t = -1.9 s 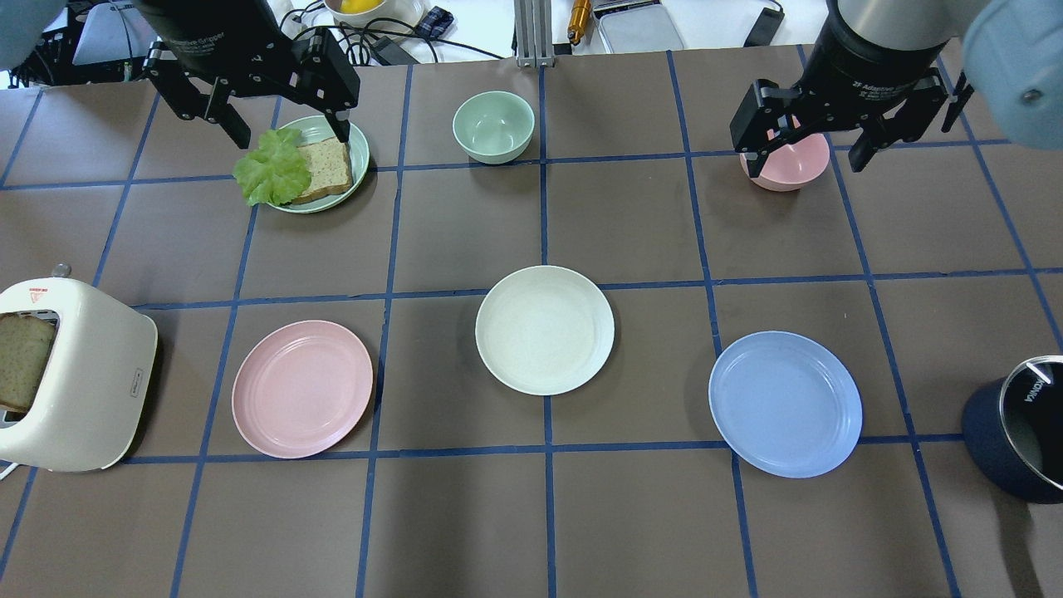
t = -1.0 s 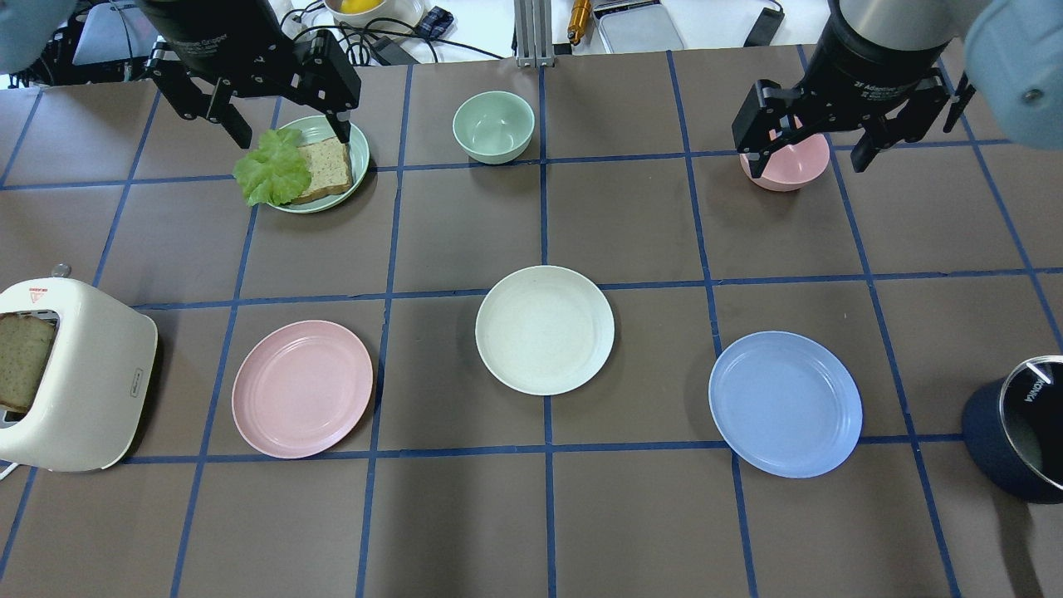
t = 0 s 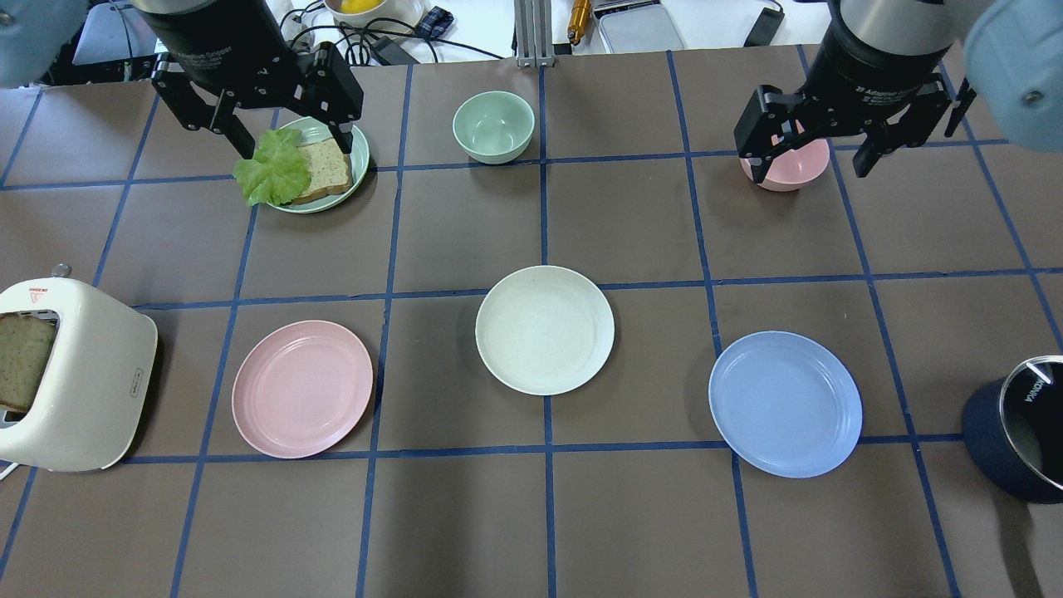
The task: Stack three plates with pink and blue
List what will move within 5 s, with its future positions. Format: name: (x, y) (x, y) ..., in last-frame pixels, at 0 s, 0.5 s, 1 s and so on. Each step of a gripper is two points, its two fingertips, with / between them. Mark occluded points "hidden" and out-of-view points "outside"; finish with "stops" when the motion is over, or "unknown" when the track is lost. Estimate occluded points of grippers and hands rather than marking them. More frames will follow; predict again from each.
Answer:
pink plate: (302, 389) (302, 389) (302, 389) (302, 389) (302, 389) (302, 389) (302, 389) (302, 389) (302, 389) (301, 390) (309, 367)
blue plate: (786, 404) (786, 404) (786, 404) (786, 404) (786, 404) (786, 404) (786, 404) (786, 404) (786, 404) (790, 404) (808, 377)
robot's left gripper: (267, 173)/(354, 168) (308, 244)/(382, 242) (316, 329)/(381, 330) (332, 379)/(382, 380) (342, 400)/(381, 402) (344, 404)/(382, 407) (349, 404)/(382, 408) (353, 401)/(384, 405) (358, 401)/(379, 404) (368, 397)/(372, 398) (363, 389)/(366, 390)
robot's right gripper: (761, 179)/(854, 175) (775, 193)/(868, 191) (798, 216)/(889, 215) (835, 272)/(919, 272) (854, 333)/(930, 336) (845, 372)/(914, 376) (833, 381)/(894, 382) (837, 402)/(887, 404) (844, 409)/(865, 410) (856, 398)/(859, 398) (875, 373)/(878, 373)

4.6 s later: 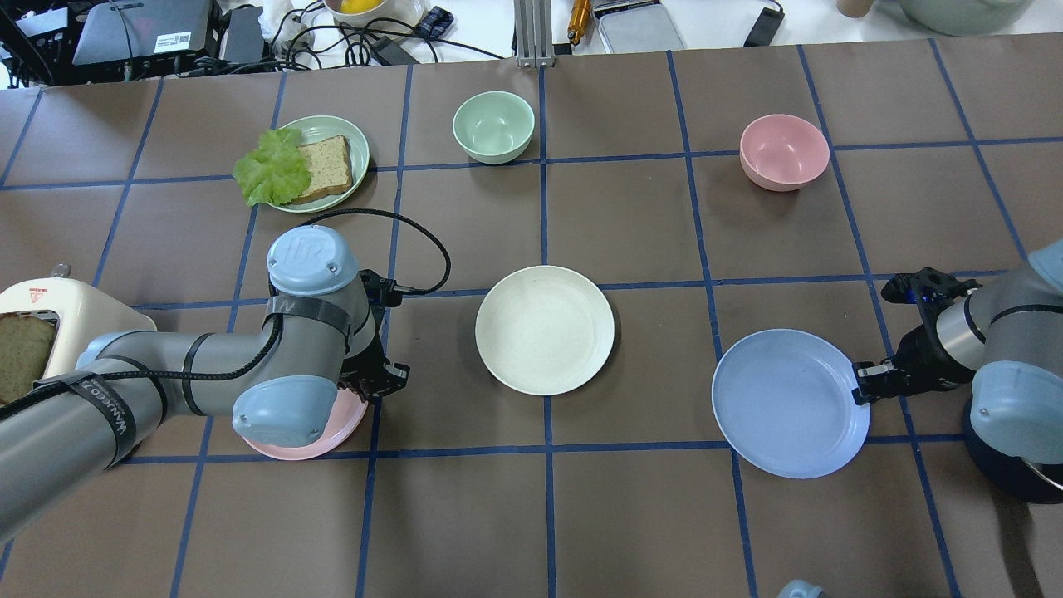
pink plate: (301, 390) (310, 363) (320, 336) (358, 304) (411, 297) (480, 306) (529, 313) (532, 323) (536, 330) stops
blue plate: (791, 404) (810, 374) (830, 344) (837, 330) stops
robot's left gripper: (368, 396)/(371, 397) (362, 386)/(365, 387) (384, 350)/(387, 352) (429, 320)/(432, 321) (495, 309)/(498, 310) (566, 312)/(569, 312) (596, 321)/(599, 321) (597, 333)/(599, 333) (602, 336)/(604, 336) stops
robot's right gripper: (858, 396)/(861, 396) (879, 368)/(882, 368) (906, 331)/(909, 332) (911, 323)/(914, 323) stops

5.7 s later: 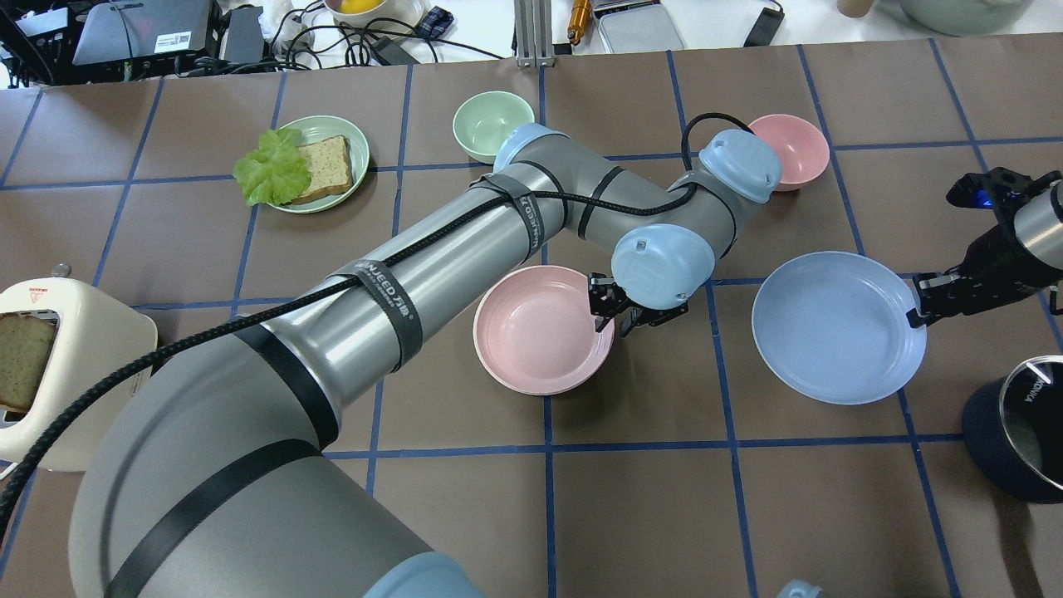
blue plate: (839, 327) (840, 320) (810, 314) (775, 309) (666, 284) (584, 288) (563, 303) (550, 313) (546, 321) stops
robot's left gripper: (599, 327)/(616, 330) (582, 306)/(640, 316) (555, 257)/(621, 266) (471, 190)/(546, 203) (384, 162)/(463, 182) (315, 166)/(395, 184) (268, 155)/(352, 169) (234, 157)/(320, 167) (220, 156)/(309, 163) (211, 155)/(302, 161) (208, 156)/(300, 160)
robot's right gripper: (911, 321)/(914, 321) (913, 316)/(916, 316) (886, 304)/(889, 304) (822, 301)/(825, 302) (736, 286)/(739, 287) (653, 294)/(656, 295) (631, 308)/(635, 309) (614, 321)/(618, 322) (612, 283)/(664, 290) (675, 210)/(747, 211) (725, 179)/(811, 180)

